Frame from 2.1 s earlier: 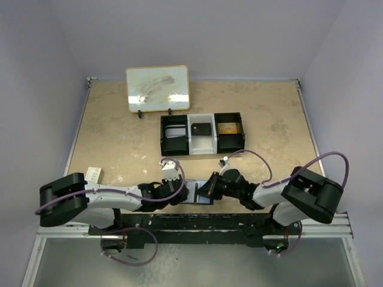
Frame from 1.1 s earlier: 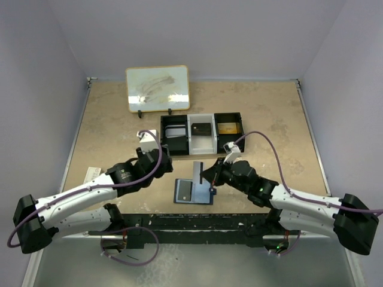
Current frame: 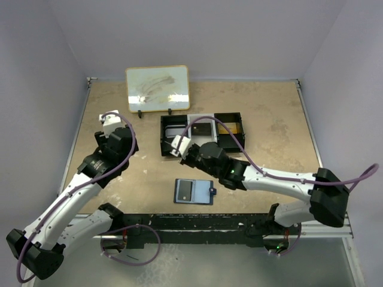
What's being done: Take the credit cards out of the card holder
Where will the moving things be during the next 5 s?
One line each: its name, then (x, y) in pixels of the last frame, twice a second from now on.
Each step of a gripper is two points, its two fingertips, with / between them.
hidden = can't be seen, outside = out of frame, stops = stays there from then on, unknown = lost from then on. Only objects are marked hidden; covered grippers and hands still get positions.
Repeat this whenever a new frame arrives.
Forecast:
silver card with black stripe: (171, 146) hidden hidden hidden hidden hidden hidden (176, 131) stops
robot's left gripper: (111, 143)/(129, 139) (107, 143)/(125, 138) (105, 143)/(123, 137) (95, 144)/(114, 136) (93, 145)/(112, 136) (93, 145)/(113, 136) (95, 145)/(114, 136) (96, 144)/(116, 136) (111, 145)/(131, 140) (127, 146)/(144, 145) (166, 169)/(176, 169)
robot's right gripper: (178, 148)/(178, 148) (174, 130)/(174, 130) (173, 131)/(173, 131) (176, 126)/(176, 126) (176, 128)/(176, 128) (177, 132)/(177, 125) (177, 134)/(178, 126) (187, 123)/(201, 115) (191, 171)/(199, 170) (187, 188)/(194, 188) (191, 191)/(196, 192)

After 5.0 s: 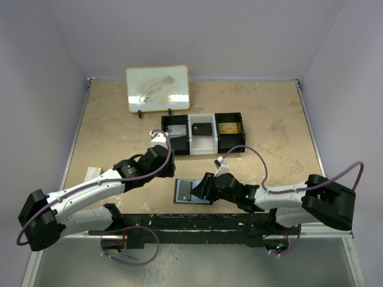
robot's left gripper: (164, 166)/(174, 167) (176, 181)/(182, 181) (179, 191)/(181, 191) (180, 191)/(181, 191) (178, 191)/(179, 191) (178, 192)/(179, 192) (177, 192)/(177, 192) (181, 188)/(184, 189) (187, 191)/(188, 191) (185, 192)/(185, 192) (184, 192)/(185, 192)

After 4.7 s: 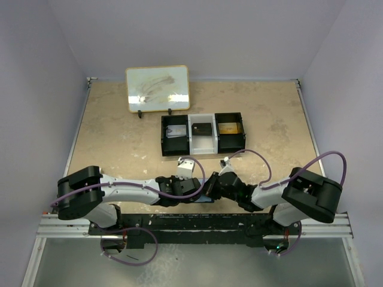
black card: hidden hidden (193, 190) (193, 190) (193, 190) (193, 190) (194, 189) (196, 188) (199, 186) (202, 183) (203, 175)
robot's left gripper: (185, 192)/(185, 192) (183, 192)/(183, 192) (187, 185)/(191, 185) (186, 189)/(187, 189) (186, 189)/(187, 189) (187, 189)/(187, 189) (186, 189)/(187, 189) (185, 189)/(186, 189) (181, 188)/(184, 188) (177, 170)/(190, 172) (139, 146)/(156, 143)
robot's right gripper: (196, 190)/(196, 190) (197, 189)/(197, 189) (198, 189)/(198, 189) (198, 189)/(198, 189) (197, 189)/(198, 190) (195, 189)/(197, 189) (196, 189)/(196, 189) (198, 187)/(198, 187) (202, 186)/(202, 186) (204, 184)/(204, 184) (203, 175)/(203, 175)

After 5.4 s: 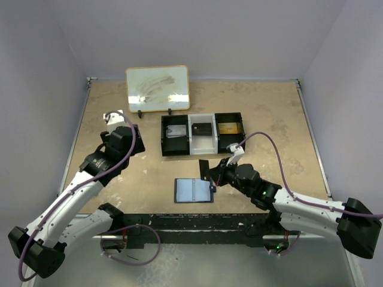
black card: (204, 169) (206, 150) hidden hidden hidden hidden hidden hidden hidden (202, 129) (202, 129)
robot's right gripper: (207, 170)/(207, 170) (210, 150)/(210, 150) (215, 132)/(215, 132) (205, 134)/(205, 134) (204, 130)/(204, 130) (203, 124)/(203, 124) (202, 127)/(202, 125) (201, 126)/(202, 119) (198, 117)/(205, 109) (205, 136)/(224, 132) (187, 175)/(202, 172)

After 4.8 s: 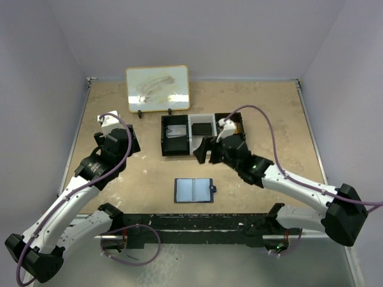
blue card holder: (194, 190) (194, 190) (194, 190) (193, 190) (189, 189) (185, 187) (189, 188) (191, 189) stops
robot's left gripper: (114, 144)/(132, 139) (108, 145)/(127, 139) (107, 145)/(126, 139) (107, 145)/(126, 139) (108, 145)/(127, 139) (108, 145)/(127, 139) (134, 157)/(149, 152) (159, 187)/(171, 184) (164, 188)/(174, 185) (166, 189)/(177, 187) (168, 189)/(178, 188)
robot's right gripper: (194, 152)/(209, 149) (185, 188)/(198, 185) (178, 191)/(193, 188) (179, 191)/(191, 188) (184, 188)/(188, 187) (180, 185)/(182, 185) (182, 186)/(186, 185) (181, 190)/(187, 188) (179, 187)/(192, 182) (193, 188)/(208, 185) (196, 190)/(210, 187)

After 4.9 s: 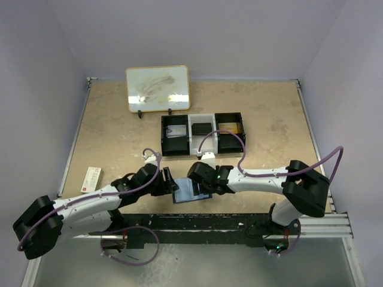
robot's left gripper: (168, 189)/(178, 187) (170, 190)/(175, 189) (170, 191)/(173, 190) (170, 191)/(172, 191) (169, 191)/(170, 191) (169, 191)/(170, 191) (169, 191)/(170, 191) (173, 182)/(174, 182) (152, 164)/(166, 162) (131, 148)/(149, 144) (94, 120)/(112, 110)
robot's right gripper: (196, 189)/(211, 187) (196, 189)/(210, 186) (194, 186)/(208, 183) (194, 186)/(207, 183) (192, 185)/(207, 182) (193, 186)/(202, 183) (190, 187)/(196, 185) (194, 171)/(210, 169) (221, 141)/(239, 143) (242, 136)/(261, 138) (269, 103)/(296, 103)

